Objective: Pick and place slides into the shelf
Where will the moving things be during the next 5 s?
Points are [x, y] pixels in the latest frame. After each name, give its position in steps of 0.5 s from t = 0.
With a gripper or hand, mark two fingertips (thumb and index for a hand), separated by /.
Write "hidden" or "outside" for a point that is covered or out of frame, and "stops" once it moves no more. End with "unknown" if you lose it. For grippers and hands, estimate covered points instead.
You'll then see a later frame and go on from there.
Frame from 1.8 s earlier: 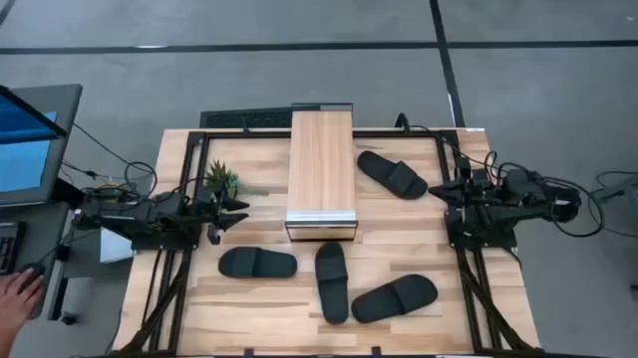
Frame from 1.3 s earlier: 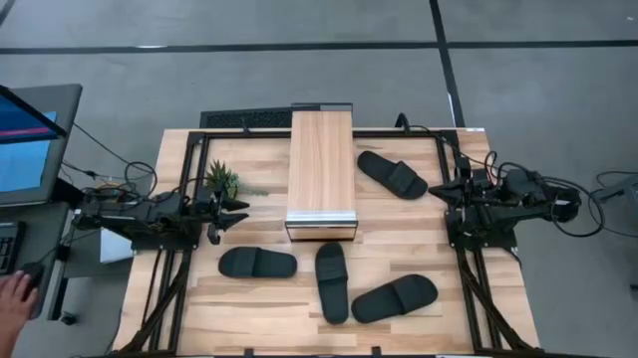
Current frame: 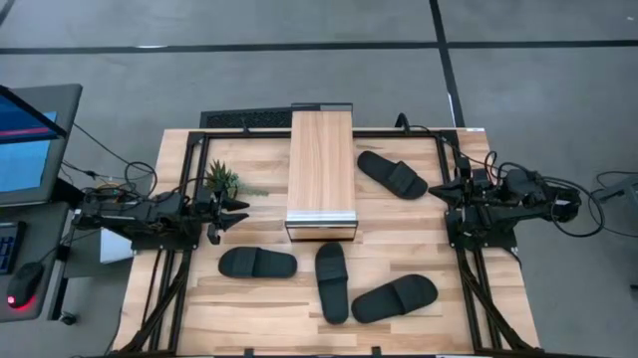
robot's left gripper: [250, 206]/[249, 215] [250, 206]/[249, 215] [249, 200]/[248, 206] [218, 188]/[211, 197] [233, 186]/[227, 196] [240, 189]/[243, 195] [234, 234]/[236, 240] [224, 242]/[228, 246] [230, 266]/[235, 267] [232, 264]/[238, 264] [234, 261]/[241, 261]

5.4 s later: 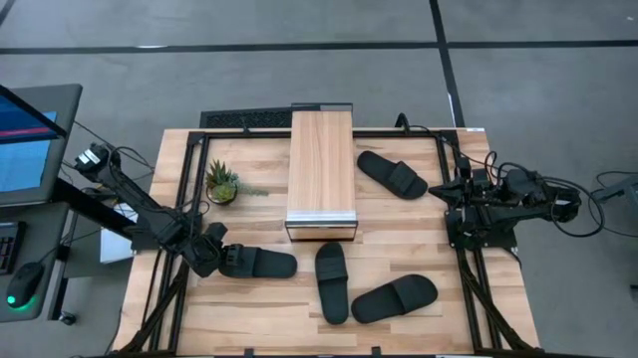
black slide sandal: [257, 263] [259, 264] [261, 265] [263, 265] [266, 267] [268, 269] [267, 270] [253, 255] [242, 227] [238, 199] [232, 171]
robot's left gripper: [234, 261]/[242, 261] [236, 259]/[243, 260] [242, 262]/[249, 263] [245, 264]/[252, 265] [248, 263]/[252, 264] [250, 263]/[250, 263] [250, 271]/[250, 271] [241, 249]/[241, 249] [232, 233]/[232, 233] [224, 206]/[224, 206] [216, 174]/[216, 174]

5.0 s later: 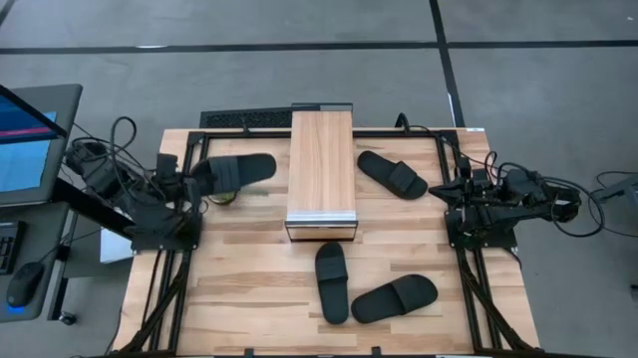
black slide sandal: [233, 172] [237, 147] [256, 130] [293, 123] [308, 113] [314, 115] [318, 117] [315, 115] [315, 116] [319, 117] [320, 117]
robot's left gripper: [217, 176]/[217, 176] [212, 152]/[212, 152] [232, 138]/[232, 138] [273, 124]/[273, 124] [289, 110]/[289, 110] [296, 109]/[296, 109] [302, 113]/[302, 113] [299, 111]/[299, 111] [299, 111]/[299, 111] [303, 116]/[303, 116] [303, 114]/[303, 114]

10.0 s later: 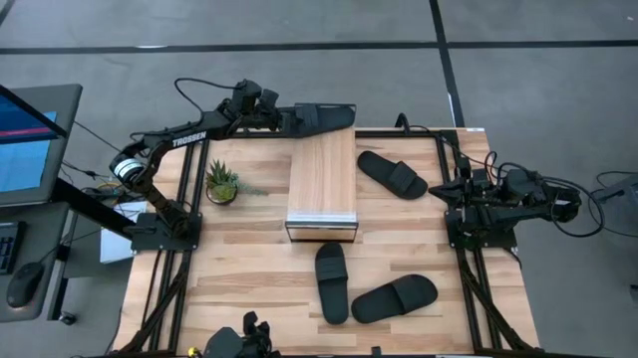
robot's left gripper: [296, 118]/[304, 120] [295, 117]/[302, 119] [292, 118]/[296, 116] [287, 91]/[282, 96] [245, 111]/[236, 129] [251, 161]/[244, 178] [255, 173]/[246, 192] [260, 171]/[261, 185] [246, 179]/[251, 194] [254, 205]/[258, 217] [253, 209]/[254, 225]
robot's right gripper: [428, 190]/[428, 190] [428, 190]/[428, 190] [428, 190]/[428, 190] [428, 190]/[428, 190] [428, 190]/[428, 190] [431, 200]/[431, 200] [431, 200]/[431, 200] [435, 193]/[435, 193] [442, 186]/[442, 186] [437, 188]/[437, 188] [422, 195]/[422, 195]

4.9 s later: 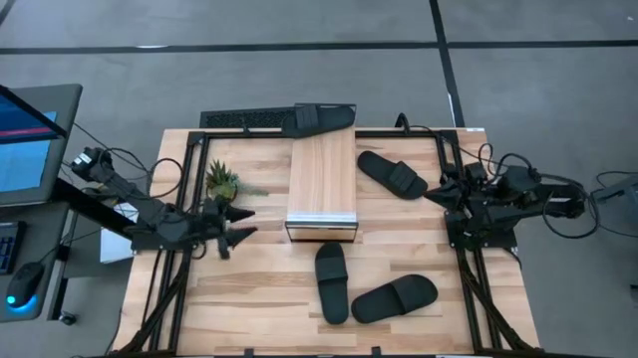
human hand on the right: outside outside outside outside outside [608, 251]/[608, 261] [574, 148]/[573, 158] [579, 73]/[578, 81] outside outside outside
robot's left gripper: [256, 213]/[258, 227] [229, 209]/[222, 228] [226, 217]/[217, 237] [227, 223]/[217, 243] [227, 222]/[217, 242] [227, 223]/[216, 241] [228, 224]/[217, 242] [228, 226]/[216, 243] stops
robot's right gripper: [424, 194]/[424, 194] [430, 194]/[430, 194] [404, 228]/[404, 228] [400, 239]/[400, 239] [377, 260]/[377, 260] [355, 277]/[355, 277] [345, 292]/[346, 289] [338, 292]/[342, 287] [347, 293]/[351, 287] [346, 281]/[351, 274] [346, 281]/[351, 272]

